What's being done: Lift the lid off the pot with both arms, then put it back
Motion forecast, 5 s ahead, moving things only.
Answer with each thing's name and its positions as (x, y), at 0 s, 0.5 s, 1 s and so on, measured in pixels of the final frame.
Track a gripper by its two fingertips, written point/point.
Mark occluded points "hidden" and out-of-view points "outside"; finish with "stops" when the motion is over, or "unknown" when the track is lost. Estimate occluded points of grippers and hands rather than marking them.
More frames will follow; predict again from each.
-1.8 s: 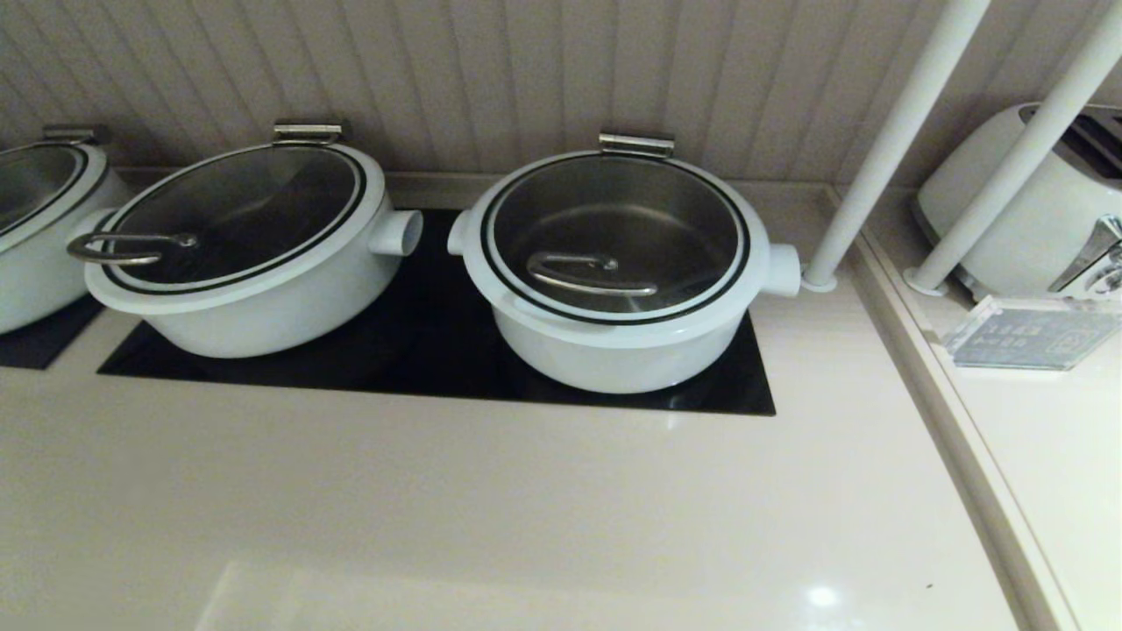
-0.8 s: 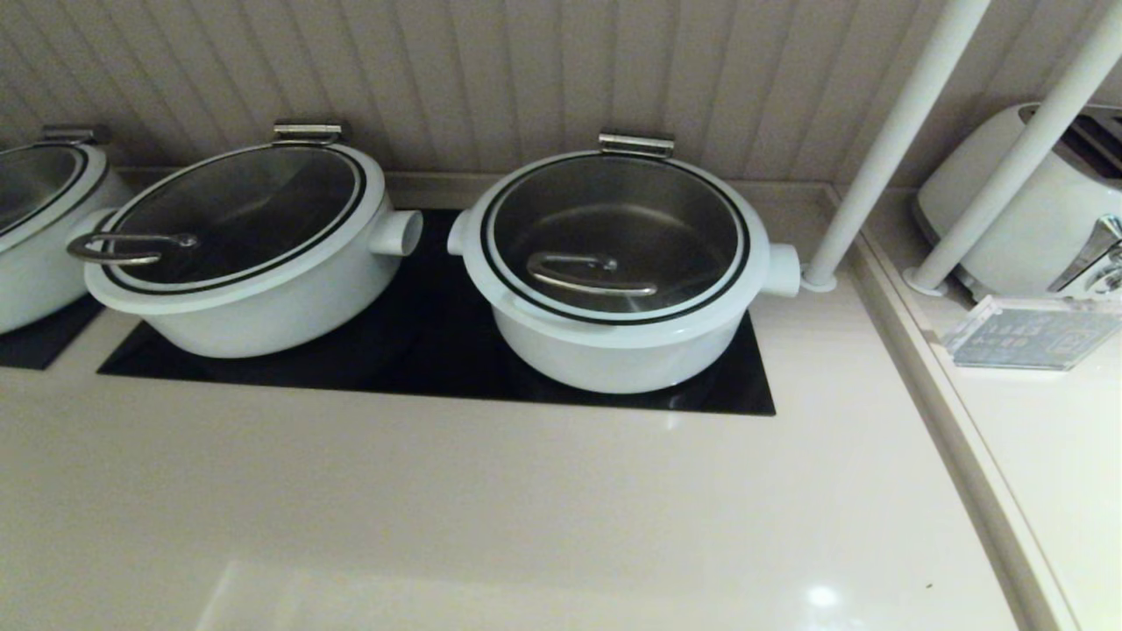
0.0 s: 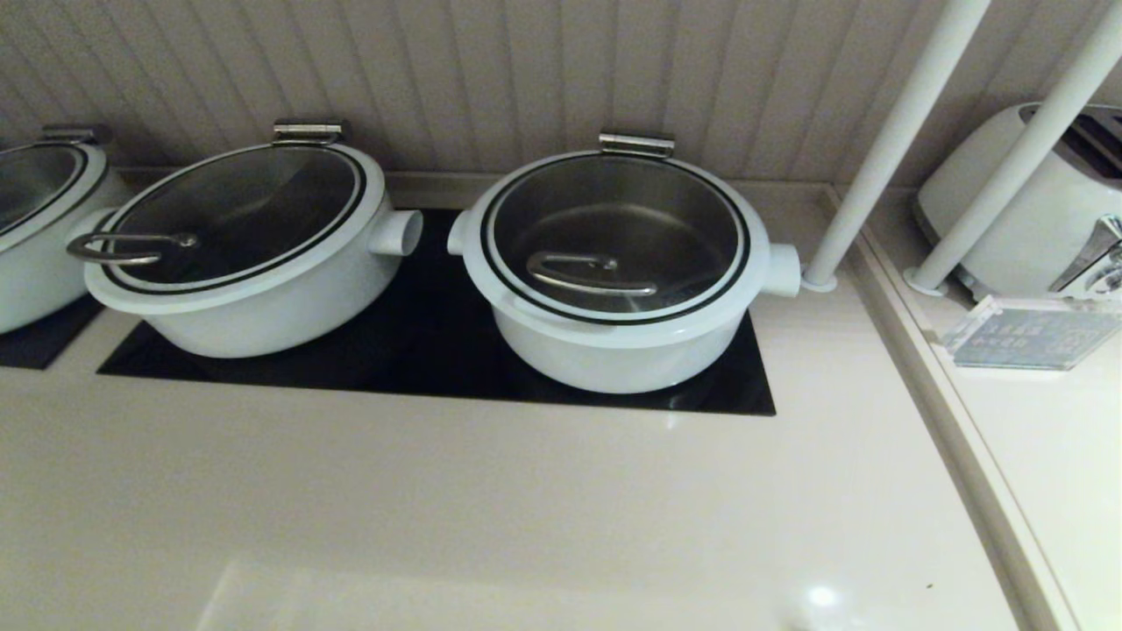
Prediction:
robot's right gripper: outside (1057, 400)/(1056, 396) (833, 337)/(833, 333) (718, 327)/(720, 325) (645, 337)/(648, 334) (626, 372)/(629, 369) (615, 373)/(617, 370) (602, 339)/(605, 337) (614, 312)/(617, 310) (617, 307)/(620, 306) (614, 275)/(617, 274)

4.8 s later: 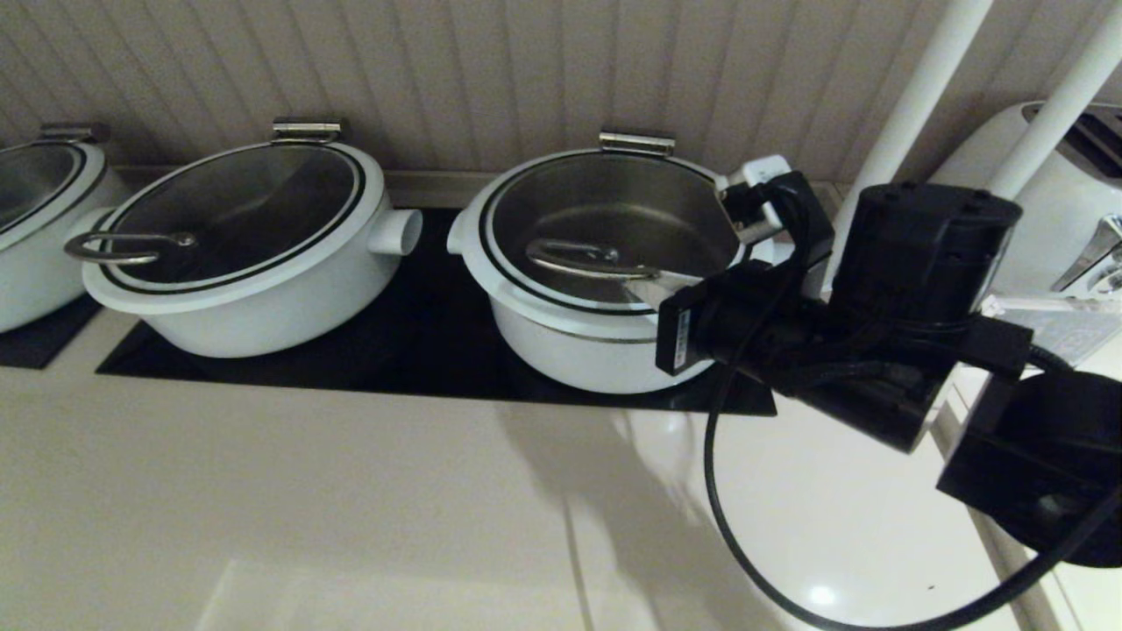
robot's left gripper: outside outside outside outside (67, 472)/(71, 474) (285, 356)/(287, 358) (439, 323)/(442, 325) (498, 317)/(501, 319) (503, 327)/(505, 329) (493, 354)/(496, 356) (469, 392)/(471, 394)
robot's right gripper: (617, 279)/(621, 278) (615, 270)/(619, 268) (620, 245)/(624, 244) (624, 237)/(628, 236) (623, 230)/(626, 229) (619, 231)/(622, 230) (626, 217)/(629, 216) (634, 211)/(638, 210) (645, 208)/(649, 207) (636, 201)/(639, 200) (584, 304)/(588, 301)

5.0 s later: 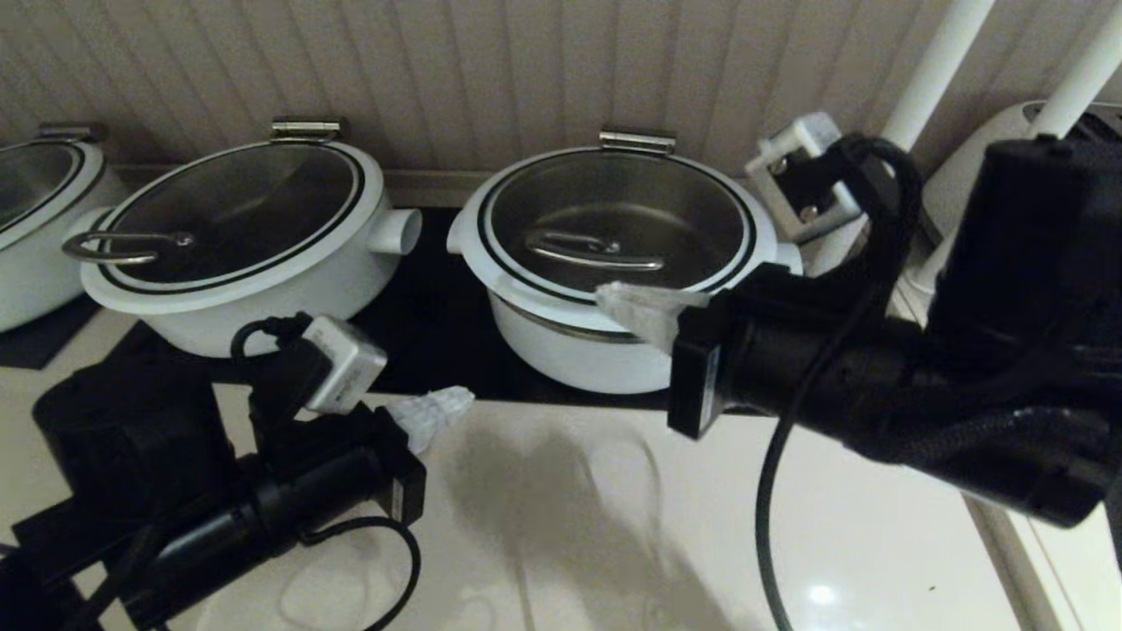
robot's left gripper: (469, 392)/(471, 394) (455, 409)/(457, 411) (455, 409)/(457, 411) (455, 412)/(458, 414) (458, 411)/(461, 413) (478, 320)/(481, 321) (504, 287)/(507, 288) (518, 282)/(521, 283) stops
robot's right gripper: (584, 304)/(588, 301) (593, 404)/(597, 401) (593, 302)/(597, 300) (593, 278)/(597, 277) (612, 228)/(615, 227) (609, 218)/(613, 217) (609, 217)/(613, 216) (615, 216)/(618, 215) (648, 263)/(651, 262) (791, 286)/(794, 284) (1024, 415)/(1028, 413)

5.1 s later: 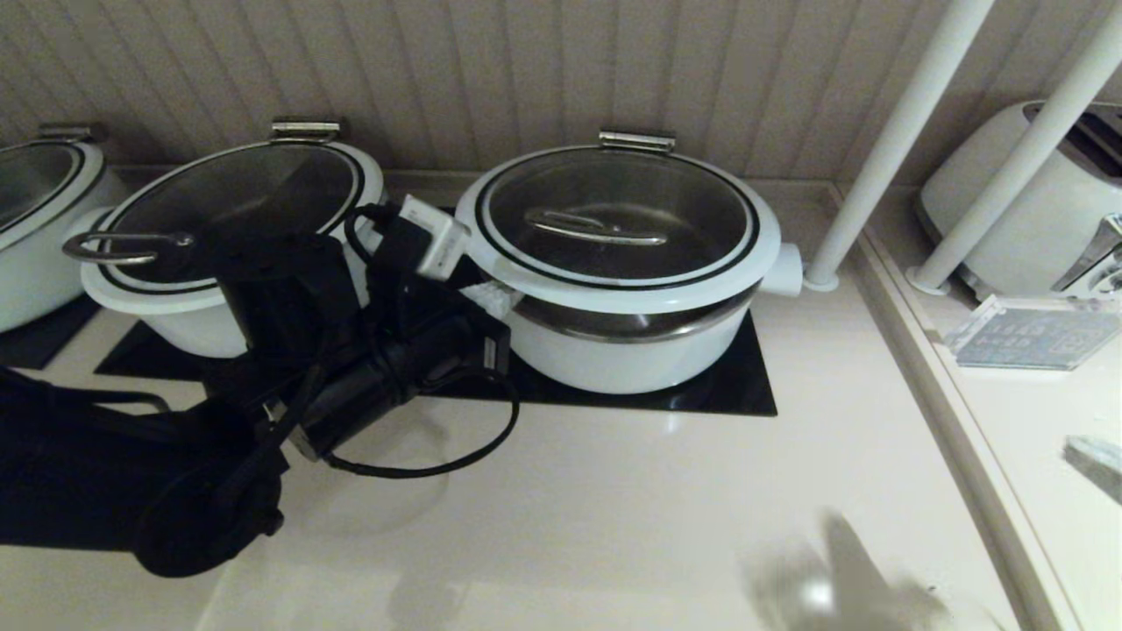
glass pot lid with white rim: (617, 228) (617, 228) (617, 228) (618, 223) (622, 211) (626, 194) (628, 175) (631, 156) (631, 146) (631, 146) (627, 135)
robot's left gripper: (524, 280)/(527, 281) (530, 278)/(533, 279) (538, 272)/(540, 273) (542, 251)/(544, 252) (544, 216)/(547, 217) (547, 204)/(550, 204) (548, 179)/(551, 180) (543, 144)/(546, 145) (538, 133)/(541, 133) (537, 133)/(540, 133) (530, 165)/(533, 166)
robot's right gripper: (1055, 444)/(1059, 442) outside outside outside outside (1001, 355)/(1004, 353) (849, 309)/(852, 307) (777, 317)/(779, 314) (722, 291)/(724, 289) (677, 199)/(680, 198) (657, 157)/(660, 156)

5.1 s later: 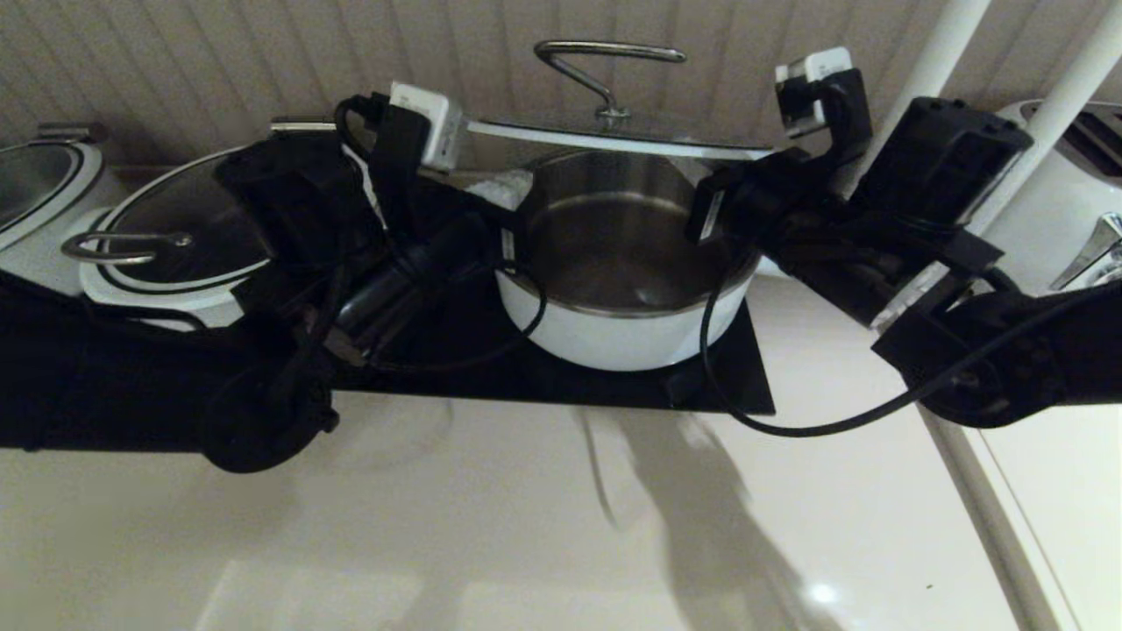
glass pot lid with white rim: (626, 133) (624, 125) (627, 120) (628, 111) (629, 97) (631, 79) (634, 59) (639, 31) (642, 16) (643, 12) (645, 7)
robot's left gripper: (528, 175)/(531, 176) (495, 271)/(498, 272) (406, 333)/(409, 334) (285, 418)/(288, 419) (178, 518)/(182, 520) outside outside outside outside outside outside
robot's right gripper: (656, 153)/(659, 153) (656, 140)/(659, 140) (666, 131)/(669, 130) (668, 116)/(671, 115) (673, 90)/(676, 90) (676, 65)/(679, 65) (686, 42)/(690, 41) outside outside outside outside

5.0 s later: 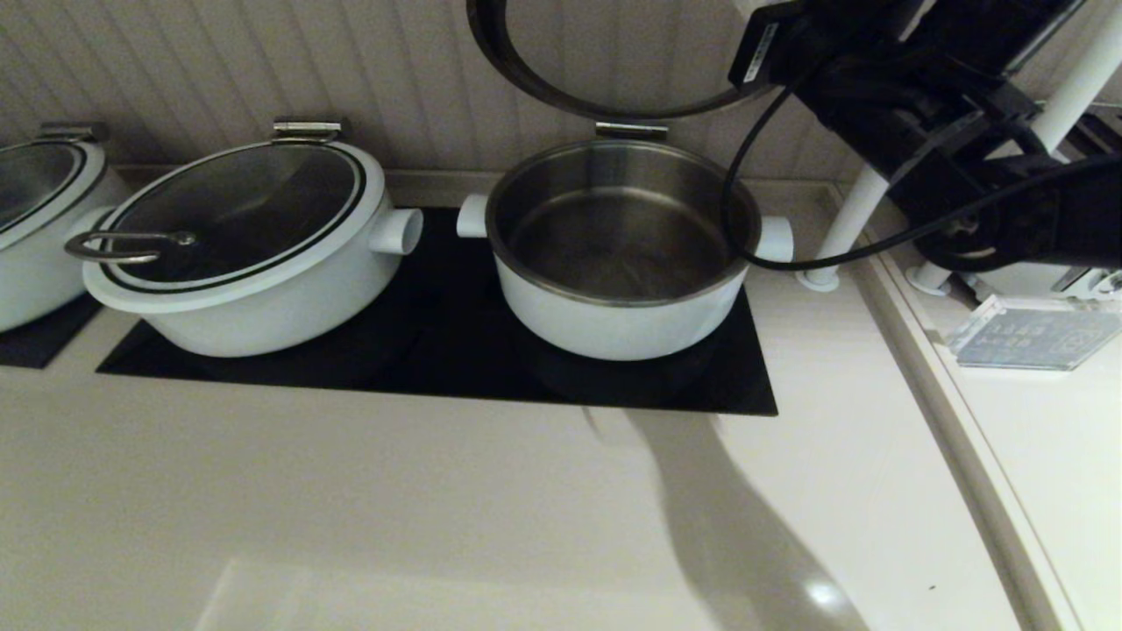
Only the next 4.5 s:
robot's right gripper: outside outside outside outside outside outside (757, 72)/(761, 71) (794, 120)/(798, 118) (909, 181)/(913, 179) outside

